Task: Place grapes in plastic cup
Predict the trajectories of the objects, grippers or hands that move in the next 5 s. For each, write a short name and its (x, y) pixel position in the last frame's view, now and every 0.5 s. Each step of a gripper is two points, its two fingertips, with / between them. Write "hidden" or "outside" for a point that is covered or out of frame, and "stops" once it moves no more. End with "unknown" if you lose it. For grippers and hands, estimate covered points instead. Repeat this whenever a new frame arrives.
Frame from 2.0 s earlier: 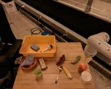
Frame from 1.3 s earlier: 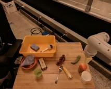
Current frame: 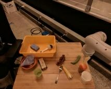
bunch of dark red grapes: (61, 61) (61, 61) (61, 61) (61, 61) (61, 61) (61, 61) (61, 61) (63, 61) (60, 57) (56, 57) (54, 58)
robot's right gripper: (84, 62)/(81, 52) (78, 61)/(72, 51) (78, 60)/(72, 51) (71, 59)/(63, 53) (67, 60)/(59, 54) (65, 62)/(59, 56) (64, 61)/(62, 58) (64, 57)/(63, 57) (62, 54)/(62, 53) (57, 54)/(57, 53) (57, 54)/(57, 53)

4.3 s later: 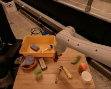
bunch of dark red grapes: (57, 57) (56, 57) (50, 60) (42, 63) (38, 68) (36, 70) (36, 70) (36, 70) (36, 70) (36, 70) (37, 70)
robot's right gripper: (58, 54)/(57, 53) (57, 54)/(57, 53) (54, 55)/(54, 54) (43, 60)/(42, 59) (36, 66)/(36, 65) (36, 67)/(35, 66) (38, 68)/(33, 65) (38, 68)/(33, 65) (38, 68)/(33, 65) (38, 69)/(33, 66) (38, 70)/(34, 67)

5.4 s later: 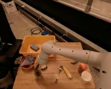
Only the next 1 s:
robot's right gripper: (39, 71)/(35, 67) (40, 72)/(34, 68) (43, 73)/(31, 66)

